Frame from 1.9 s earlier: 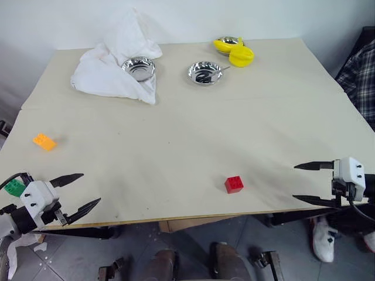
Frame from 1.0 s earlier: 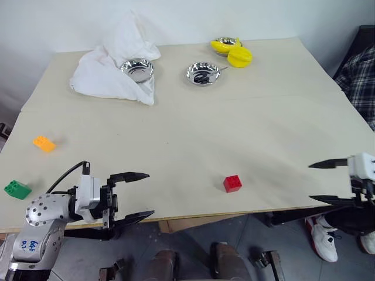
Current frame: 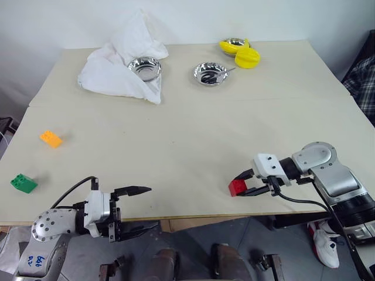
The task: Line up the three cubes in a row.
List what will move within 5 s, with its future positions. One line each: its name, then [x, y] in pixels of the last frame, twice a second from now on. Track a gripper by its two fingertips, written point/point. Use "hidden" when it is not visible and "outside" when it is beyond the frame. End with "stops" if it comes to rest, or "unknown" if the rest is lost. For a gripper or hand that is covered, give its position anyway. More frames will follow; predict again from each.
red toy block: [238, 188] [240, 155] [238, 153] [236, 152] [237, 153] [243, 154] stops
green toy block: [24, 183] [21, 186] [16, 190] [13, 193] [15, 191] [25, 183] [22, 185] [21, 185] [25, 176] [131, 153] [186, 150]
orange toy block: [51, 139] [48, 141] [43, 143] [39, 146] [41, 145] [52, 139] stops
left gripper: [152, 189]/[158, 224] [151, 173]/[158, 207] [150, 175]/[158, 207] [134, 175]/[146, 203] [65, 186]/[90, 197] [0, 231]/[17, 225] [0, 202]/[11, 195] [5, 185]/[28, 178] [16, 179]/[32, 171] [128, 147]/[135, 157] [185, 143]/[188, 155]
right gripper: [233, 180]/[237, 195] [237, 146]/[238, 161] [236, 145]/[237, 159] [235, 140]/[237, 164] [254, 131]/[252, 157] [265, 136]/[263, 164] [260, 139]/[259, 166] [252, 144]/[254, 172] [253, 150]/[255, 177] [283, 158]/[280, 185] [294, 163]/[288, 192]

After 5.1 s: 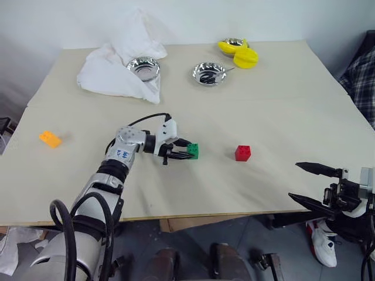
green toy block: [193, 151] [197, 152] [199, 151] [200, 151] [200, 151] [200, 151] [198, 151] stops
orange toy block: [50, 139] [53, 138] [53, 138] [52, 138] [53, 138] [53, 137] [49, 140] [43, 143] hidden [47, 139] [72, 141]
left gripper: [192, 144]/[195, 156] [196, 145]/[199, 156] [200, 142]/[202, 158] [172, 147]/[178, 163] [100, 168]/[115, 174] [29, 189]/[51, 185] [3, 162]/[31, 156] [16, 129]/[48, 125] [31, 134]/[59, 127] [38, 140]/[57, 132] [66, 139]/[76, 138]
right gripper: [295, 164]/[288, 194] [289, 163]/[283, 192] [286, 164]/[280, 193] [278, 160]/[272, 190] [263, 152]/[259, 182] [249, 143]/[246, 174] [244, 141]/[241, 172] [245, 145]/[241, 175] [245, 145]/[240, 175] [245, 145]/[240, 174] [254, 146]/[248, 176]

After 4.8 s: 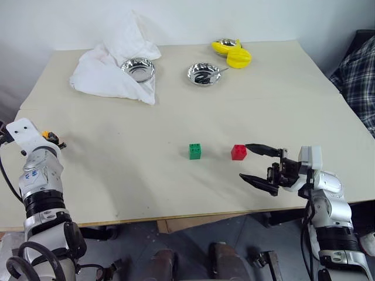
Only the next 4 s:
orange toy block: [47, 139] [110, 144] [154, 154] [164, 155] [162, 152] [162, 152] [161, 152] [162, 152] [155, 153]
left gripper: [39, 140]/[52, 133] [105, 138]/[113, 145] [154, 145]/[157, 157] [166, 147]/[167, 158] [163, 144]/[165, 156] [162, 144]/[164, 159] [160, 142]/[161, 163] [155, 141]/[157, 163] [122, 155]/[125, 180]
right gripper: [244, 145]/[239, 174] [267, 148]/[261, 177] [285, 153]/[280, 185] [288, 158]/[283, 191] [286, 159]/[281, 192] [285, 160]/[280, 192] [285, 160]/[280, 192] [281, 157]/[277, 189] [280, 155]/[277, 187]

